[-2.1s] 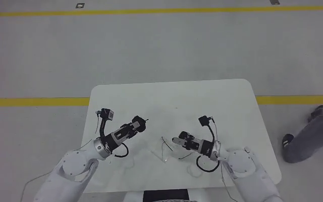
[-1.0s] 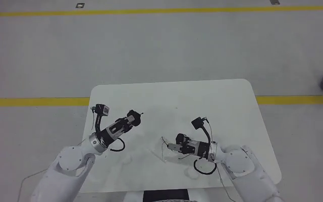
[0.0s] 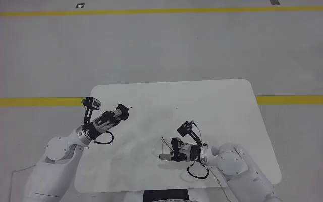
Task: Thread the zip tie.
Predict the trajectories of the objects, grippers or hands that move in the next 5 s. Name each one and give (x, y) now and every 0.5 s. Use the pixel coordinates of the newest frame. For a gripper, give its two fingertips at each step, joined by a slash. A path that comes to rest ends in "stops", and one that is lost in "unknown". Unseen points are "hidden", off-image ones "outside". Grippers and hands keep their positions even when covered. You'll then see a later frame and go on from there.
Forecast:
robot's right gripper: (159, 158)/(172, 143) (155, 166)/(169, 147) (155, 166)/(169, 147) (155, 166)/(169, 147) (152, 166)/(166, 146) (141, 167)/(159, 146) (144, 165)/(163, 145) (146, 163)/(167, 143) (147, 161)/(168, 142) (149, 158)/(170, 140) (153, 154)/(170, 139)

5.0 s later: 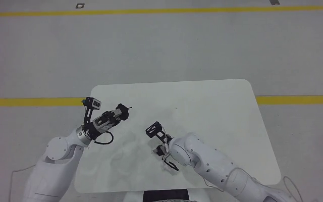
straight black zip tie: hidden (153, 151) (151, 153) (149, 155) (147, 157) (147, 157) (151, 155) hidden hidden hidden hidden
robot's right gripper: (153, 154)/(170, 139) (159, 148)/(165, 143) (151, 153)/(172, 136) (147, 160)/(156, 150) (142, 165)/(148, 157) (146, 159)/(152, 152) (151, 156)/(160, 147) (161, 149)/(171, 139) (161, 149)/(166, 145) stops

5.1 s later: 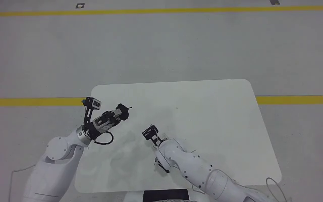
black zip tie: (124, 111) (124, 111) (124, 111) (124, 111) (124, 111) (124, 111) (123, 113) (123, 115) (124, 116) (125, 118) (125, 120)
curved black zip tie: hidden hidden hidden (162, 139) (161, 135) (160, 129) (160, 121) (157, 114) (152, 109) (149, 103) (150, 98)
robot's left gripper: (127, 108)/(127, 108) (127, 108)/(127, 108) (127, 108)/(127, 108) (127, 108)/(127, 108) (127, 108)/(127, 108) (127, 108)/(127, 108) (127, 108)/(127, 108) (128, 115)/(127, 115) (128, 115)/(128, 115) stops
robot's right gripper: (161, 148)/(166, 144) (162, 144)/(163, 144) (162, 142)/(162, 142) (163, 139)/(164, 139) (162, 134)/(162, 134) (160, 131)/(160, 131) (160, 126)/(160, 126) (153, 106)/(154, 107) (149, 106)/(149, 106) (150, 101)/(150, 101) (151, 97)/(151, 97)

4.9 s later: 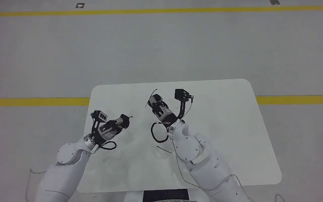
black zip tie: (125, 120) (127, 119) (127, 119) (128, 118) (132, 115) (136, 114) stops
robot's left gripper: (128, 117)/(128, 117) (131, 117)/(130, 116) (131, 117)/(130, 116) (131, 116)/(131, 116) (137, 113)/(136, 113) (141, 112)/(141, 112) stops

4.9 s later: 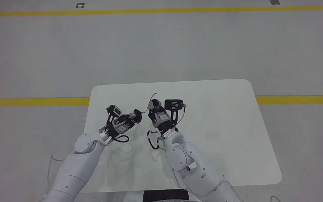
curved black zip tie: (150, 102) (148, 101) (148, 101) (147, 102) (147, 103) (148, 103) (147, 104) stops
robot's right gripper: (150, 100)/(150, 100) (148, 100)/(148, 100) (148, 99)/(148, 99) (147, 101)/(148, 101) (146, 102)/(147, 102) (148, 102)/(148, 102) (146, 103)/(146, 103) (146, 105)/(146, 105) (146, 106)/(146, 106) (146, 106)/(147, 106) (143, 106)/(164, 103)

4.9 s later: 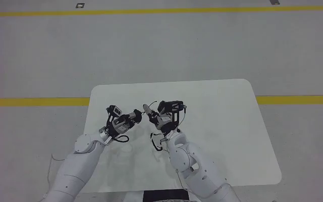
black zip tie: (137, 114) (135, 112) (127, 110) (123, 108) (121, 106) stops
curved black zip tie: (147, 108) (145, 105) (136, 103) (131, 99) (128, 97) stops
robot's left gripper: (141, 112)/(141, 112) (139, 109)/(139, 109) (130, 108)/(130, 108) (130, 108)/(130, 107) (125, 105)/(125, 105) stops
robot's right gripper: (143, 105)/(160, 103) (146, 106)/(171, 102) (136, 117)/(164, 99) (135, 117)/(162, 98) (133, 120)/(159, 99) (131, 121)/(157, 99) (130, 120)/(155, 97) (131, 112)/(143, 101) (129, 110)/(135, 105) (128, 108)/(131, 106) (128, 108)/(132, 103)

